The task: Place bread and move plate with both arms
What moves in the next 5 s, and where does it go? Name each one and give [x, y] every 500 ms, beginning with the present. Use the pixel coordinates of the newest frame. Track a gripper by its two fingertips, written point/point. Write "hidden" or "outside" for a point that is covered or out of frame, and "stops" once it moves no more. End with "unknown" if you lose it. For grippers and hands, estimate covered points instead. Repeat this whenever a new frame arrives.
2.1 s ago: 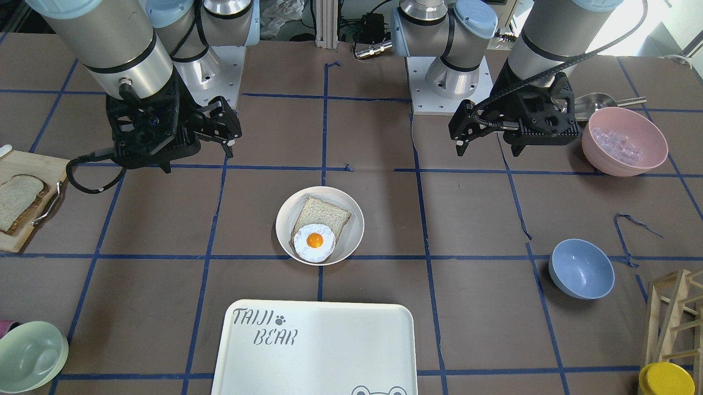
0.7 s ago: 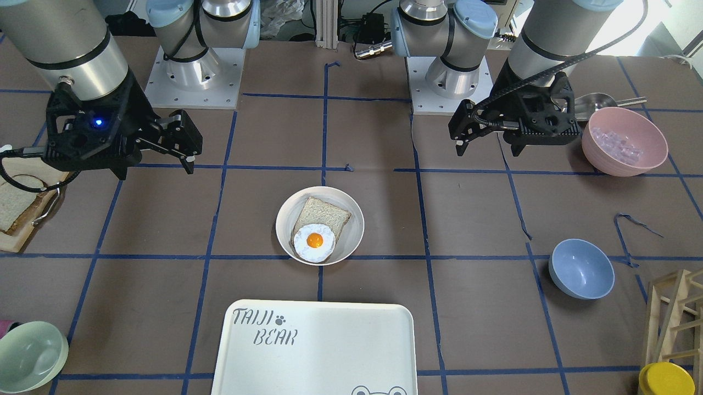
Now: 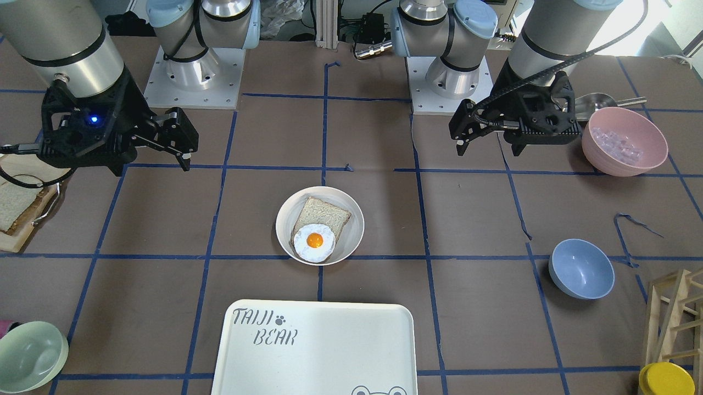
robot's right gripper: [179, 165]/[114, 169] [176, 165]/[111, 169] [175, 166]/[110, 170] [113, 187]/[51, 184] [46, 207]/outside [28, 216]/outside [17, 212]/outside [16, 211]/outside [18, 213]/outside [17, 213]/outside [13, 212]/[6, 210]

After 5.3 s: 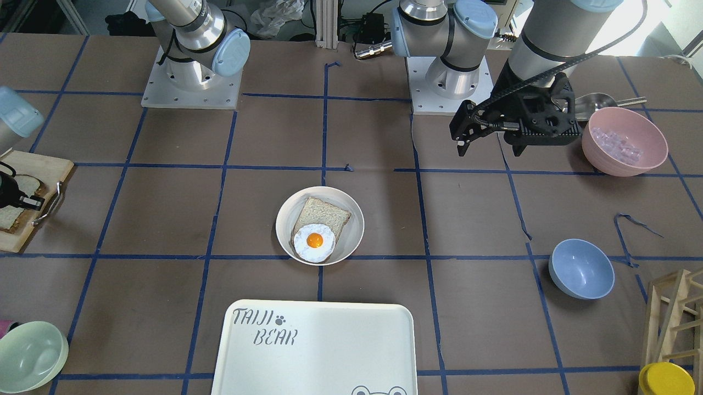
bread slice with brown crust: [16, 202] [13, 204] [9, 205] [110, 207] [210, 209] [297, 212] [300, 220] [304, 228] [317, 232] [318, 228] [319, 225]
robot's right gripper: [12, 209]/[11, 209] [2, 201]/[0, 200] [20, 195]/[19, 195] [132, 189]/[131, 189] [265, 190]/[264, 189] [317, 193]/[316, 193] [320, 202]/[319, 201] [320, 208]/[319, 207] [324, 218]/[305, 208] [315, 228]/[273, 214] [226, 209]/[173, 206]

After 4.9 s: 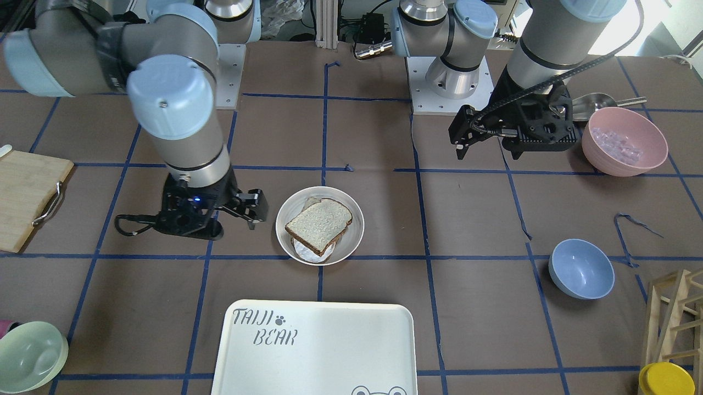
bread slice with brown crust: [319, 225] [319, 225] [319, 225] [319, 225] [319, 225] [318, 226] [317, 228] [317, 231] [319, 238] [320, 245] [318, 278]
white round plate: [320, 225] [320, 225] [320, 225] [320, 225] [320, 225] [320, 226] [320, 229] [321, 233] [322, 240] [324, 247] [322, 279]
pale bread slice: [321, 222] [321, 222] [321, 222] [321, 222] [321, 222] [321, 223] [320, 225] [320, 228] [321, 235] [323, 243] [321, 275]
fried egg: [314, 242] [314, 242] [314, 242] [314, 242] [314, 242] [315, 244] [316, 247] [317, 251] [321, 260] [326, 268] [326, 301]
robot's left gripper: [509, 159]/[460, 158] [497, 192]/[450, 191] [450, 232]/[406, 226] [402, 254]/[372, 244] [375, 264]/[348, 252] [358, 262]/[336, 251] [348, 259]/[344, 257] [354, 259]/[352, 258] [361, 257]/[359, 256] [366, 259]/[364, 259] [374, 294]/[372, 293]
robot's right gripper: [249, 225]/[199, 218] [209, 180]/[152, 181] [212, 179]/[153, 181] [205, 180]/[146, 182] [206, 179]/[147, 181] [199, 179]/[137, 182] [181, 182]/[116, 182] [196, 171]/[134, 174] [201, 170]/[140, 173] stops

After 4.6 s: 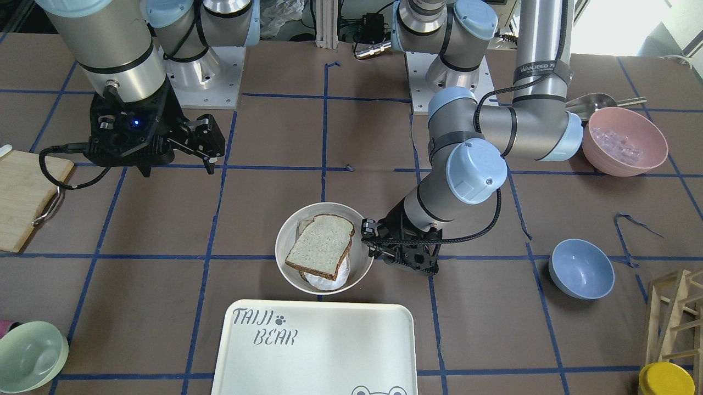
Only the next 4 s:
bread slice with brown crust: [321, 246] [318, 283] [315, 321] [312, 353] stops
white round plate: [324, 248] [322, 284] [320, 319] [319, 350] stops
pale bread slice: [323, 244] [320, 280] [318, 317] [315, 348] stops
fried egg: [326, 269] [325, 306] [325, 343] [324, 375] stops
robot's left gripper: [367, 262]/[366, 262] [374, 301]/[372, 301] [372, 355]/[370, 355] [368, 375]/[366, 375] [384, 377]/[362, 373] [443, 333]/[395, 327] [486, 239]/[434, 235] [487, 175]/[438, 171] [491, 162]/[443, 160]

